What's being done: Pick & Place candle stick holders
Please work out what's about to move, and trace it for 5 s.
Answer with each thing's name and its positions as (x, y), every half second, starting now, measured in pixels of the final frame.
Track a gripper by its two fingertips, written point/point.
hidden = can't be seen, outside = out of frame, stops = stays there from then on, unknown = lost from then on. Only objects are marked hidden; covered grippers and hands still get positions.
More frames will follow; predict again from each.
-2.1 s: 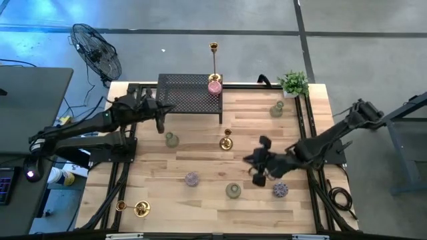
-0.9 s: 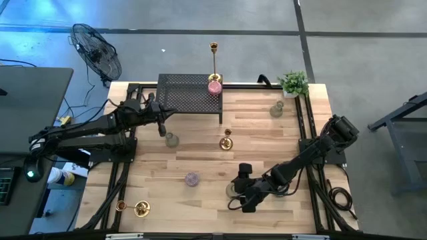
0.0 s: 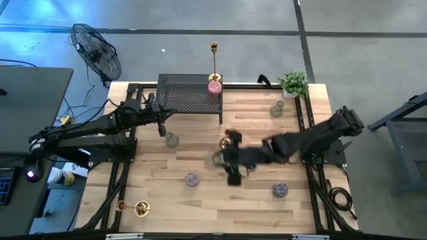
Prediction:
green glass bottle-shaped holder: (214, 161) (215, 103) stops
robot's left gripper: (177, 110)/(177, 110) (177, 110)/(177, 110) (177, 110)/(177, 110) (177, 110)/(177, 110) (177, 110)/(177, 110) (177, 110)/(177, 110) (177, 110)/(177, 110) (177, 110)/(177, 110) (177, 111)/(177, 111) (174, 117)/(174, 118) (154, 141)/(154, 141)
robot's right gripper: (214, 161)/(215, 153) (214, 101)/(217, 95) (211, 99)/(215, 94) (211, 99)/(214, 93) (211, 98)/(215, 93) (211, 99)/(215, 92) (211, 98)/(215, 92) (210, 97)/(215, 88) (219, 100)/(222, 91) (233, 127)/(233, 126) (237, 131)/(237, 131)

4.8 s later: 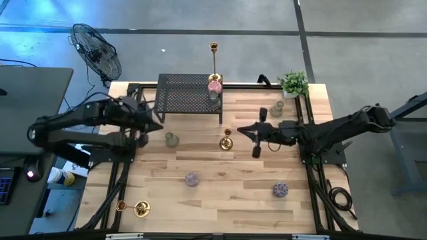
tall gold candlestick: (134, 208) (134, 208) (134, 208) (134, 208) (134, 208) (134, 208) (134, 207) (135, 206) (137, 201) (163, 153) (181, 95)
robot's left gripper: (163, 128)/(163, 128) (146, 158)/(146, 158) (135, 184)/(135, 184) (127, 201)/(127, 201) (132, 205)/(130, 211) (134, 207)/(130, 214) (138, 203)/(134, 211) (140, 200)/(136, 208) (139, 198)/(138, 199) (165, 148)/(165, 148) (182, 80)/(182, 80)

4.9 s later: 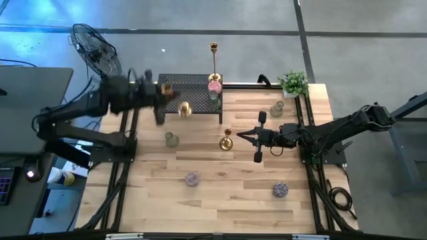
tall gold candlestick: (177, 101) (193, 70) (194, 67) (191, 64) stops
robot's left gripper: (180, 91)/(180, 91) (196, 61)/(196, 61) (197, 58)/(197, 58) (193, 54)/(193, 54) (192, 51)/(192, 51) (189, 50)/(189, 50) (192, 51)/(192, 51) (192, 52)/(192, 52) (192, 52)/(193, 53) (190, 53)/(193, 57) (181, 56)/(184, 61)

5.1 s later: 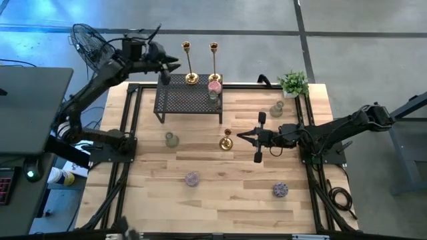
lilac glass candle holder: (192, 179) (192, 179) (192, 179) (192, 179) (192, 179) (192, 179) (191, 179) (185, 125) (192, 89) (192, 84) (193, 84)
robot's left gripper: (178, 60)/(180, 65) (177, 118)/(177, 119) (185, 157)/(184, 163) (190, 169)/(187, 186) (195, 169)/(195, 186) (194, 170)/(194, 187) (193, 171)/(193, 184) (186, 118)/(192, 129) (189, 88)/(197, 96) (188, 83)/(197, 90) (190, 82)/(199, 89)

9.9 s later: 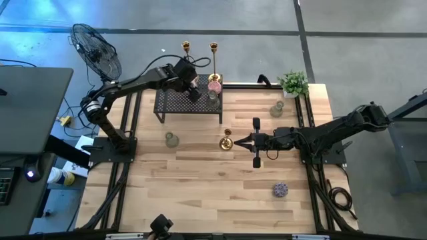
robot's left gripper: (188, 83)/(197, 91) (188, 84)/(196, 93) (187, 84)/(196, 92) (188, 85)/(197, 94) (189, 86)/(196, 95) (188, 86)/(196, 97) (185, 86)/(193, 97) (182, 81)/(191, 92) (178, 83)/(185, 94) (176, 102)/(178, 108) (167, 128)/(168, 130)

